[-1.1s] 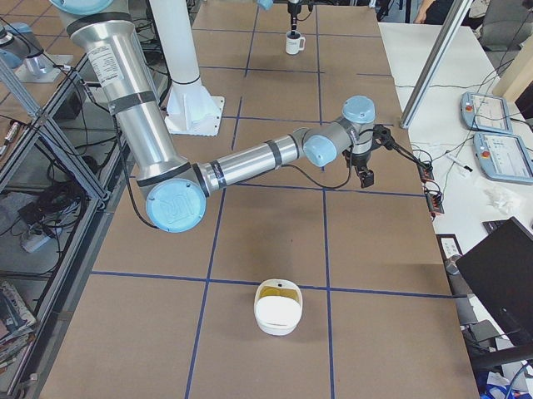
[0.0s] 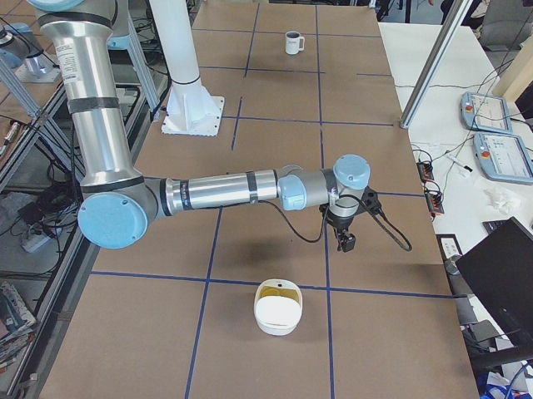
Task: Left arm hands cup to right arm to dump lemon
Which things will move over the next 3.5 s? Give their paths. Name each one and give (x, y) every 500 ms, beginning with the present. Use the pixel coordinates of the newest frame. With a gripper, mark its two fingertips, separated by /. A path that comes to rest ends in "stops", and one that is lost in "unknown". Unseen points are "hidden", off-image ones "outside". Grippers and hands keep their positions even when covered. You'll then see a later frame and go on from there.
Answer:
robot's left gripper: outside/(294, 5) outside stops
robot's right gripper: (326, 225)/(339, 249) (305, 246)/(314, 274) (300, 250)/(306, 279) (301, 250)/(306, 278) (301, 250)/(306, 278) (301, 255)/(307, 284) stops

